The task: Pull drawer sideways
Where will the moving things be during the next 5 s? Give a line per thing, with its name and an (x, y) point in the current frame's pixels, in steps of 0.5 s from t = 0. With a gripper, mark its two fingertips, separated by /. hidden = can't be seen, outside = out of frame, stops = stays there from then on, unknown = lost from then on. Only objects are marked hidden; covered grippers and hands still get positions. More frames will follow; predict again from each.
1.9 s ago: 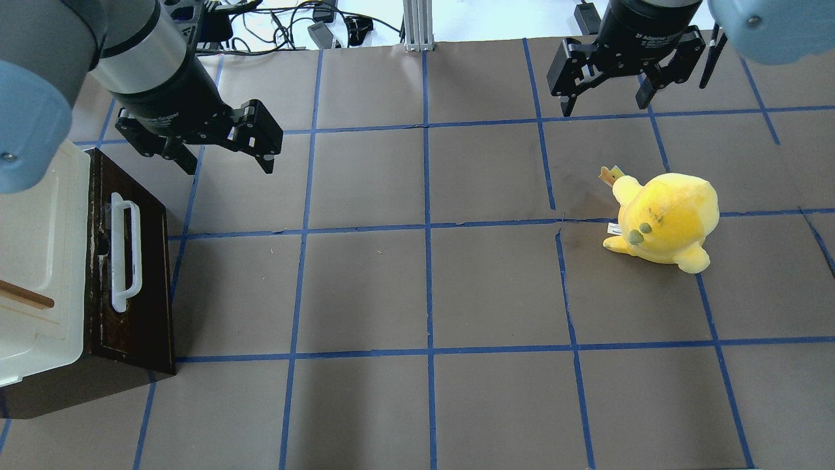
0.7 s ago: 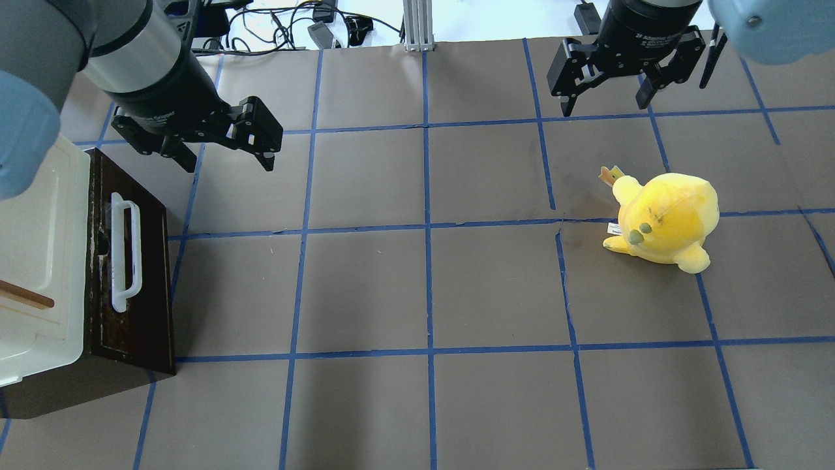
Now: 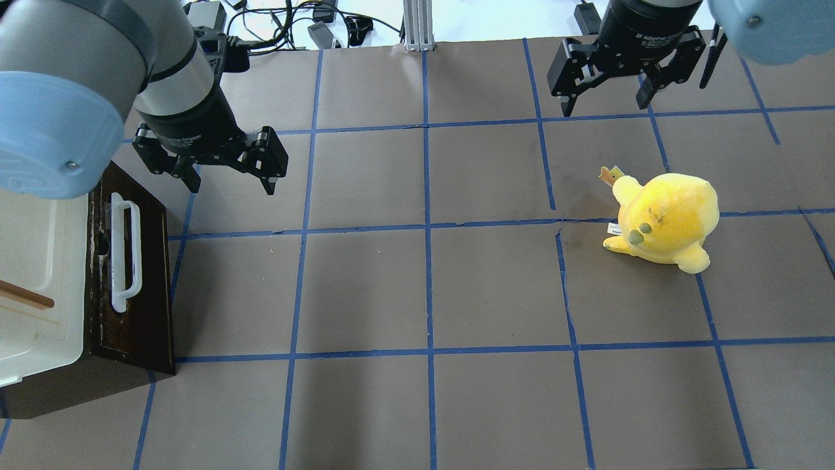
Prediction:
robot's left gripper: (203, 189)/(271, 190) (187, 221)/(250, 241) (162, 235)/(218, 262) (153, 231)/(200, 259) (161, 236)/(202, 259) (157, 247)/(196, 267) (130, 240)/(170, 266) (118, 245)/(158, 269) (117, 252)/(149, 271) (125, 261)/(134, 266) (127, 261)/(136, 266)

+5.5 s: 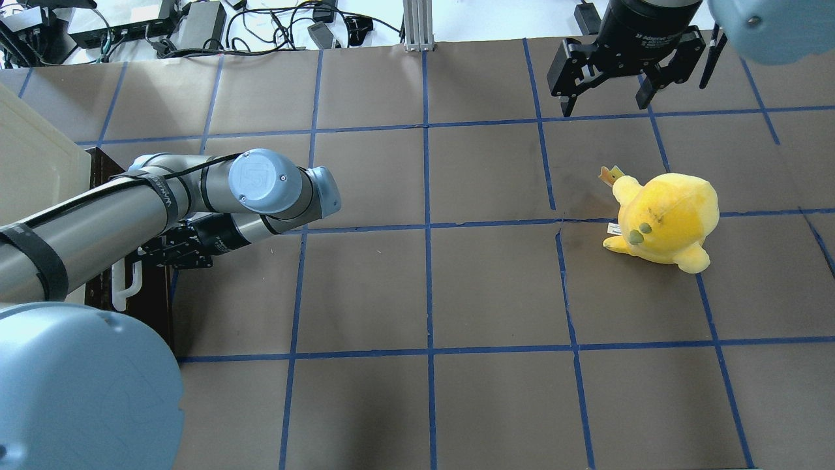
robot's left gripper: (130, 261)/(138, 266) (133, 263)/(142, 268) (134, 253)/(143, 258) (136, 251)/(144, 256) (150, 251)/(151, 252) (146, 250)/(159, 258) (136, 249)/(155, 260) (132, 254)/(147, 261) (135, 257)/(144, 261) (139, 259)/(147, 263) (142, 256)/(150, 260)

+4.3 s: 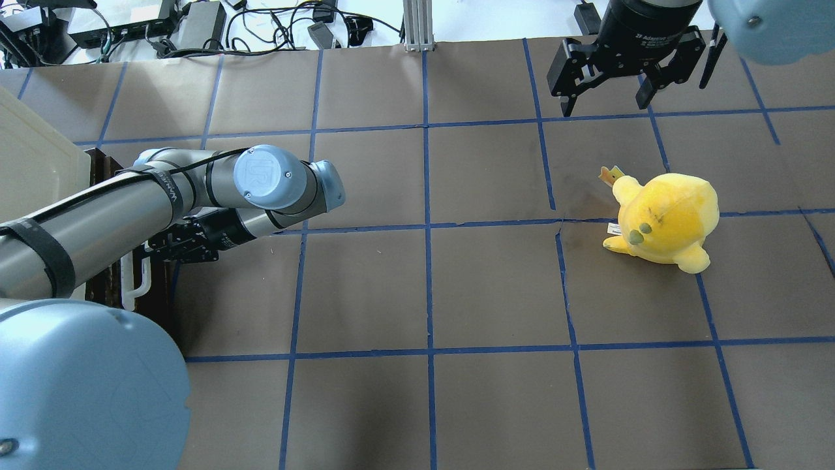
dark wooden drawer with white handle: (99, 264) (103, 264) (106, 263) (110, 263) (113, 262) (114, 261) (118, 261) (124, 260) (129, 260) stops
robot's left gripper: (137, 258)/(145, 262) (141, 258)/(149, 262) (142, 255)/(150, 259) (148, 255)/(156, 259) (154, 253)/(162, 257) (157, 252)/(164, 256) (159, 253)/(167, 257) (166, 252)/(174, 255) (173, 251)/(181, 255) stops

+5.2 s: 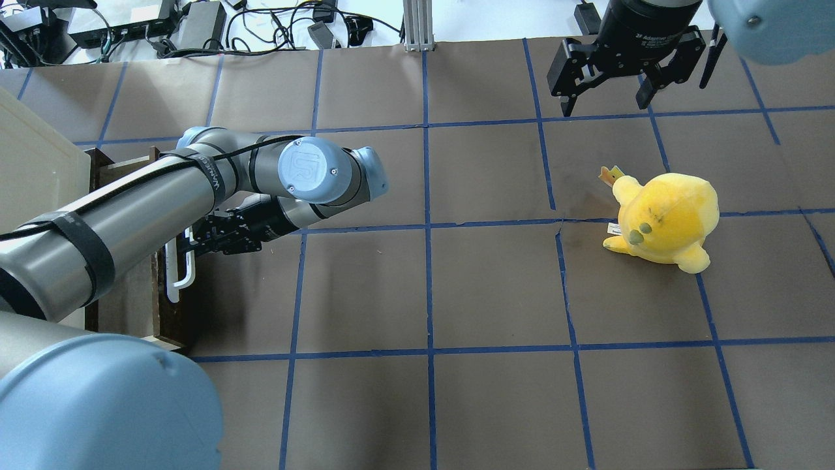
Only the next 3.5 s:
robot's left gripper: (182, 251)/(189, 254) (191, 251)/(199, 254) (192, 249)/(201, 253) (183, 243)/(212, 255) (177, 223)/(226, 244) (174, 180)/(243, 197) (196, 178)/(271, 180) (206, 178)/(277, 176)

